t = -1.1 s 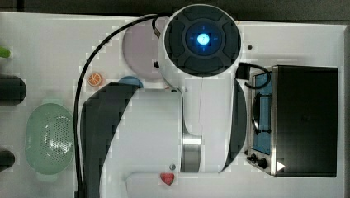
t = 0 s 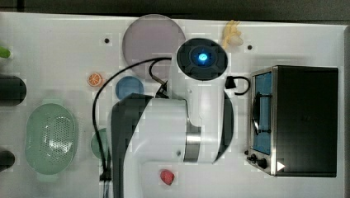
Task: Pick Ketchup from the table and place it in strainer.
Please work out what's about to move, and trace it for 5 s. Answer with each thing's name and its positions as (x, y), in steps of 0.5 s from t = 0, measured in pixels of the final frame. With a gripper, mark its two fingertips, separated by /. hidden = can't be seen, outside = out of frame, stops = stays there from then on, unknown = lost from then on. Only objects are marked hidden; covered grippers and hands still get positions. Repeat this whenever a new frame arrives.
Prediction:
red ketchup bottle: hidden hidden hidden (172, 113) (174, 111) (177, 108) (144, 105) (86, 105) (44, 133) (55, 143) (54, 144)
gripper: (197, 121)/(169, 104) (194, 121)/(167, 118) (193, 112)/(168, 114) (188, 119)/(166, 121) (182, 119)/(167, 121) (186, 118)/(170, 120) (175, 99)/(151, 100) (91, 118)/(68, 119) (44, 147)/(19, 146) (56, 148)/(29, 143) (84, 134)/(56, 120)

